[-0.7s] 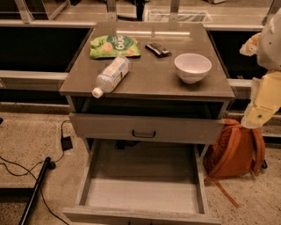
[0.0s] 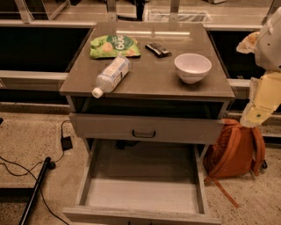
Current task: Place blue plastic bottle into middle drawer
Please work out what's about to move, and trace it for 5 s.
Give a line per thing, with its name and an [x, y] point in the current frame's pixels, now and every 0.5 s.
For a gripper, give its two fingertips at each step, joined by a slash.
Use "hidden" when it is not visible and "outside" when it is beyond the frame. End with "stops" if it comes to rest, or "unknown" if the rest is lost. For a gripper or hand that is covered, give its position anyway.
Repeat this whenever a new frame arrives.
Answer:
clear plastic bottle with white cap: [112, 76] [112, 76] [112, 76] [112, 76] [112, 76] [112, 76] [112, 76] [113, 76] [115, 78] [123, 82] [151, 99]
robot gripper with yellow fingers: [237, 49]/[244, 124] [212, 37]/[231, 118] [197, 30]/[223, 112] [178, 27]/[211, 103] [141, 34]/[185, 91] [111, 44]/[161, 83] [96, 50]/[144, 80] [98, 69]/[127, 84] [101, 75]/[123, 88] [110, 76]/[130, 94] [139, 87]/[155, 112]

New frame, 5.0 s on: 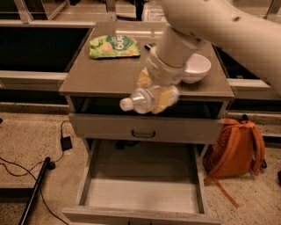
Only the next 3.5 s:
clear plastic bottle with white cap: [151, 99] [169, 119] [171, 132] [166, 140] [160, 148] [159, 158] [160, 166] [160, 170]
robot gripper with yellow fingers: [139, 87]/[155, 112] [161, 106]/[170, 131] [166, 118]/[171, 143] [162, 126]/[165, 150] [159, 134]/[160, 158] [158, 147]/[157, 169] [158, 155]/[157, 176] [158, 159]/[158, 179]

